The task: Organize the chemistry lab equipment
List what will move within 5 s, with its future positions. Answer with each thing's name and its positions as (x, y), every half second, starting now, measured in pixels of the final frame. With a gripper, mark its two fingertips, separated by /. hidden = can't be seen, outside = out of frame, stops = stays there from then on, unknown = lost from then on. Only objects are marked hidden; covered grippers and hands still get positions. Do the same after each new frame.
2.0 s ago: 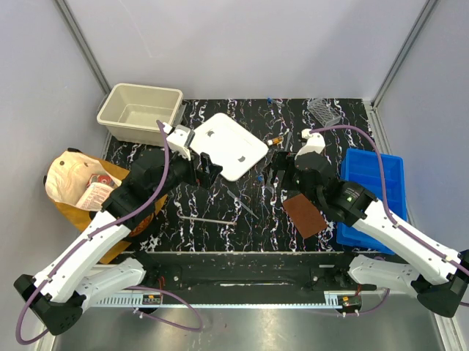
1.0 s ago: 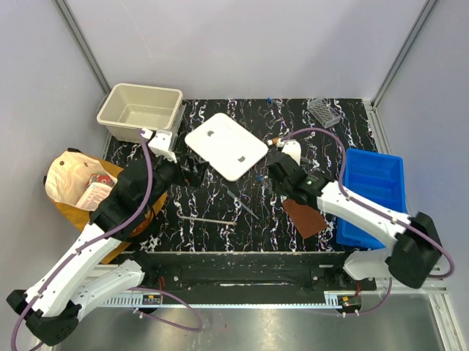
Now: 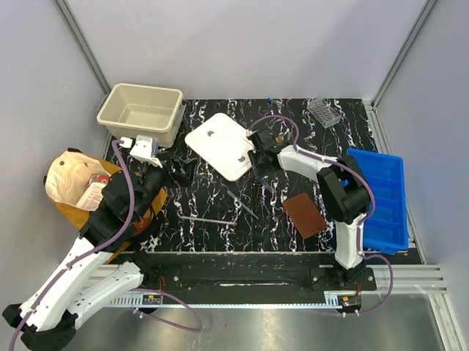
blue-capped test tube: (266, 185) (266, 185) (265, 180) (259, 168) (252, 173) (248, 176) (246, 179) (247, 182) (246, 181) (246, 180) (254, 173)
robot's left gripper: (169, 153)/(196, 158) (170, 152)/(197, 158) (179, 154)/(204, 159) (222, 154)/(240, 162) (243, 175)/(252, 181) (250, 181)/(252, 183) (246, 183)/(248, 185) (246, 188)/(248, 191) (247, 187)/(248, 190) (247, 189)/(249, 191) (237, 175)/(251, 197)
robot's right gripper: (258, 176)/(264, 174) (259, 179)/(264, 178) (263, 173)/(265, 172) (261, 153)/(262, 153) (253, 154)/(253, 155) (249, 165)/(250, 165) (249, 176)/(257, 177) (258, 177)/(267, 174) (251, 183)/(258, 182) (250, 177)/(251, 176) (261, 164)/(262, 164)

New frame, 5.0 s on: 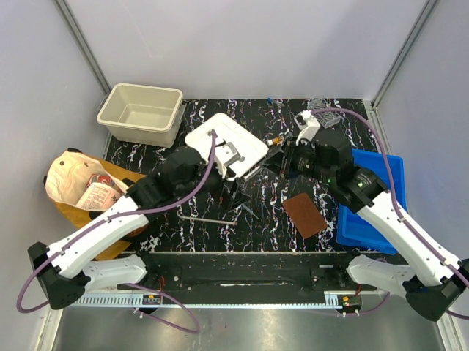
blue-capped test tube: (254, 173) (291, 122) (309, 106) (321, 96) (319, 99) (318, 101) (318, 102) stops
robot's left gripper: (236, 175)/(251, 197) (213, 166)/(234, 184) (204, 165)/(228, 181) (201, 164)/(226, 179) (199, 163)/(224, 178) (199, 162)/(224, 177) (199, 162)/(224, 177) (199, 161)/(224, 176) (197, 161)/(222, 175) stops
robot's right gripper: (263, 163)/(264, 163) (291, 119)/(293, 119) (327, 92)/(328, 92) (327, 89)/(328, 89) (321, 98)/(322, 98) (319, 96)/(321, 97) (319, 97)/(320, 97) (318, 99)/(319, 99) (316, 101)/(320, 101) (314, 98)/(323, 99) (308, 88)/(320, 88)

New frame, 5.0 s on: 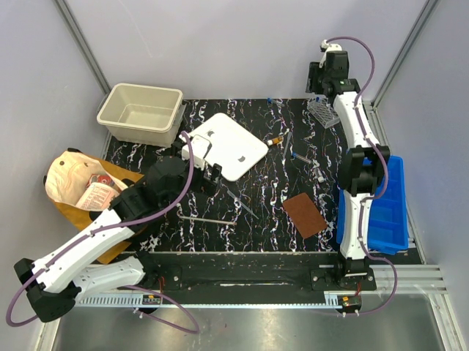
blue-capped test tube: (276, 102) (276, 102) (276, 102) (276, 102) (276, 102) (276, 102) (276, 102) (276, 102) (273, 102) (268, 104) (263, 106)
robot's right gripper: (307, 88)/(320, 88) (277, 95)/(290, 97) (272, 105)/(287, 108) (274, 95)/(289, 100) (275, 96)/(288, 104) (276, 95)/(287, 104) (275, 95)/(286, 104) (276, 94)/(285, 104) (272, 95)/(281, 104) (266, 99)/(275, 105) (258, 104)/(268, 109)

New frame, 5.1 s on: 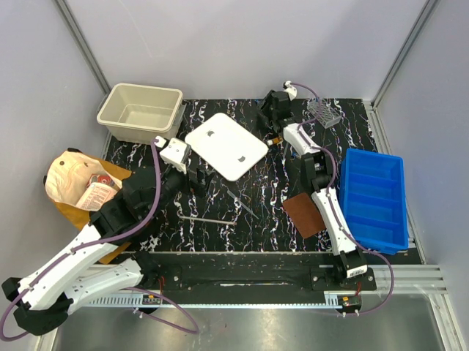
blue-capped test tube: (262, 107) (258, 110) (259, 110) (259, 110) (259, 110) (259, 110) (261, 113) (263, 117) (265, 116) (264, 118) (264, 108)
robot's right gripper: (259, 105)/(267, 109) (261, 108)/(267, 111) (257, 109)/(263, 112) (253, 111)/(258, 114) (254, 113)/(257, 115) (256, 115)/(257, 115) (258, 118)/(259, 119) (261, 123)/(266, 125) (264, 111)/(270, 112) (263, 122)/(268, 124) (264, 124)/(264, 124)

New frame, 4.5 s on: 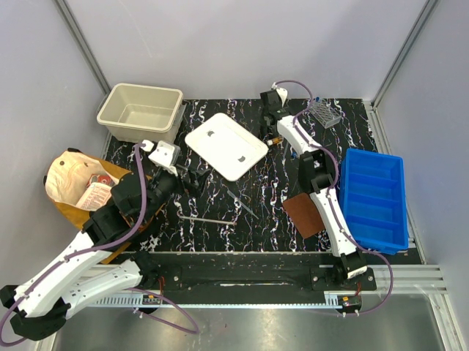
blue-capped test tube: (264, 118) (264, 108) (263, 108) (254, 142) (238, 151) (236, 156) (237, 167) (234, 175) (239, 171) (266, 148) (294, 125)
robot's left gripper: (183, 156)/(210, 169) (186, 157)/(213, 169) (192, 142)/(216, 146) (219, 148)/(233, 150) (231, 153)/(239, 155) (237, 156)/(239, 156) (241, 171)/(243, 173) (236, 174)/(238, 176) (235, 175)/(237, 177) (224, 165)/(241, 181) (205, 161)/(228, 176)
robot's right gripper: (263, 122)/(268, 124) (264, 124)/(265, 124) (268, 108)/(269, 108) (253, 158)/(253, 158) (240, 164)/(241, 164) (235, 168)/(237, 168) (241, 148)/(250, 146) (243, 159)/(251, 158) (234, 165)/(237, 164) (244, 157)/(245, 157) (307, 103)/(309, 103)

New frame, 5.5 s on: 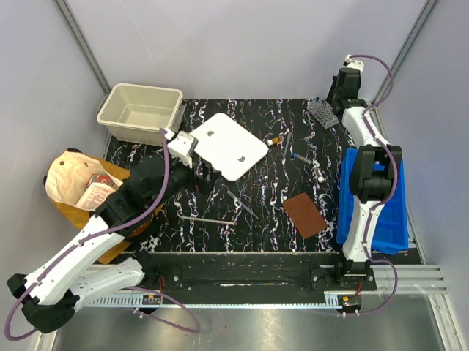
blue-capped test tube: (328, 101) (325, 103) (324, 106) (323, 107) (322, 110) (322, 111) (322, 111) (322, 111) hidden hidden (322, 111)
robot's left gripper: (195, 158)/(220, 171) (188, 155)/(214, 165) (188, 154)/(214, 165) (188, 154)/(214, 164) (188, 154)/(214, 163) (188, 154)/(214, 163) (188, 154)/(214, 163) (185, 153)/(211, 162) stops
robot's right gripper: (333, 95)/(335, 95) (330, 93)/(331, 93) (326, 95)/(327, 95) (326, 98)/(327, 98) (324, 104)/(325, 104) (321, 106)/(326, 106) (315, 102)/(326, 102) (307, 117)/(316, 115) (296, 152)/(305, 150) (295, 157)/(303, 155) (294, 155)/(299, 154)

